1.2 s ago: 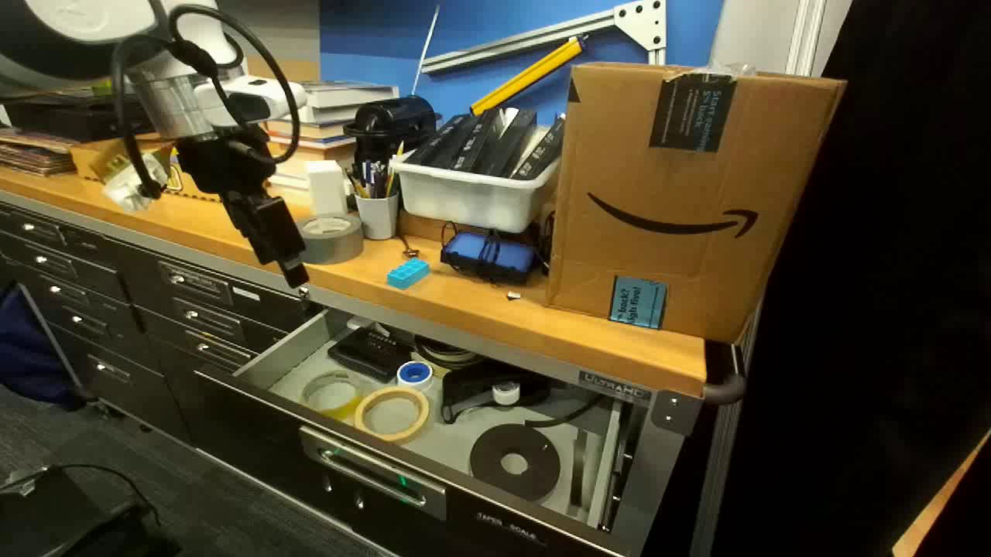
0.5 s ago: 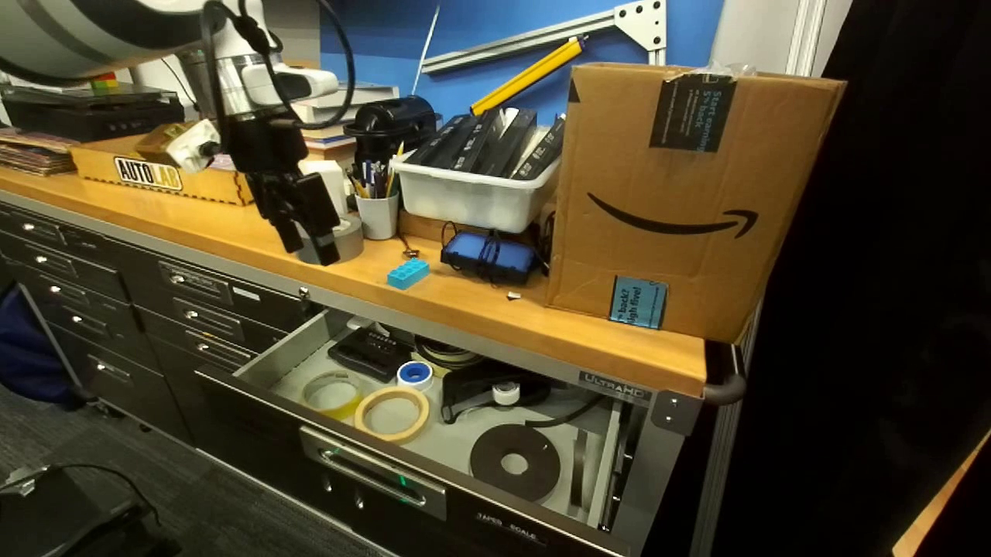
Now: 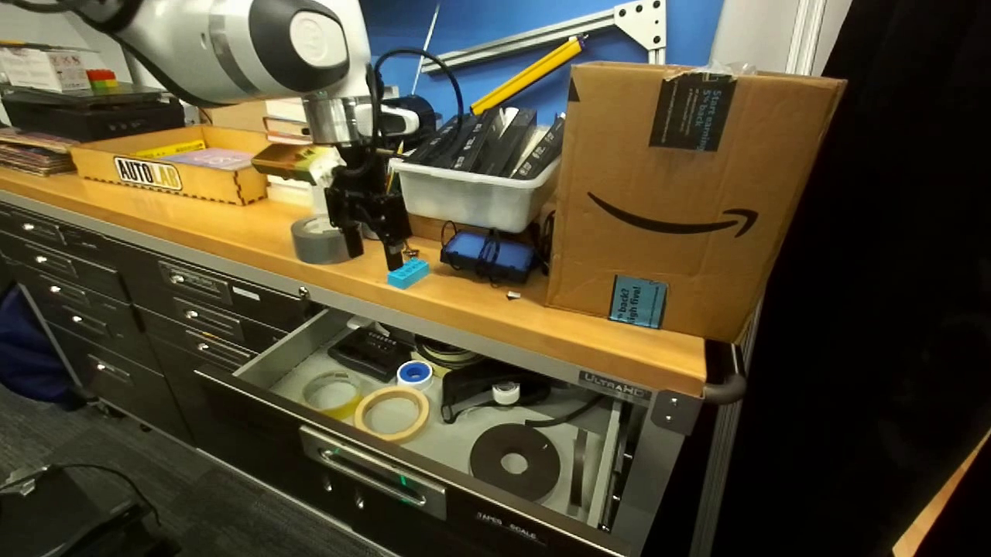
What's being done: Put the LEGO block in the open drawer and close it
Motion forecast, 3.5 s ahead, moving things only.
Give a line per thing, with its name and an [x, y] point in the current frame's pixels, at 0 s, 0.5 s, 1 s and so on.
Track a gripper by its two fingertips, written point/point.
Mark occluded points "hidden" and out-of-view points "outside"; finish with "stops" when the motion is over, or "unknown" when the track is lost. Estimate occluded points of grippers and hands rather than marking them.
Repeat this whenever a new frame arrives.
blue LEGO block: [407, 274] [408, 275] [403, 289] [396, 339] [390, 408] [393, 408] [397, 403] [431, 363]
black drawer with metal handle: [424, 438] [424, 438] [424, 438] [424, 438] [424, 438] [424, 438] [432, 431] [456, 402]
gripper: [395, 268]/[358, 257] [424, 293]/[395, 282] [418, 288]/[405, 282] [373, 375]/[360, 366] [350, 435]/[320, 410] [308, 502]/[251, 483] [302, 479]/[263, 472] [348, 405]/[325, 398]

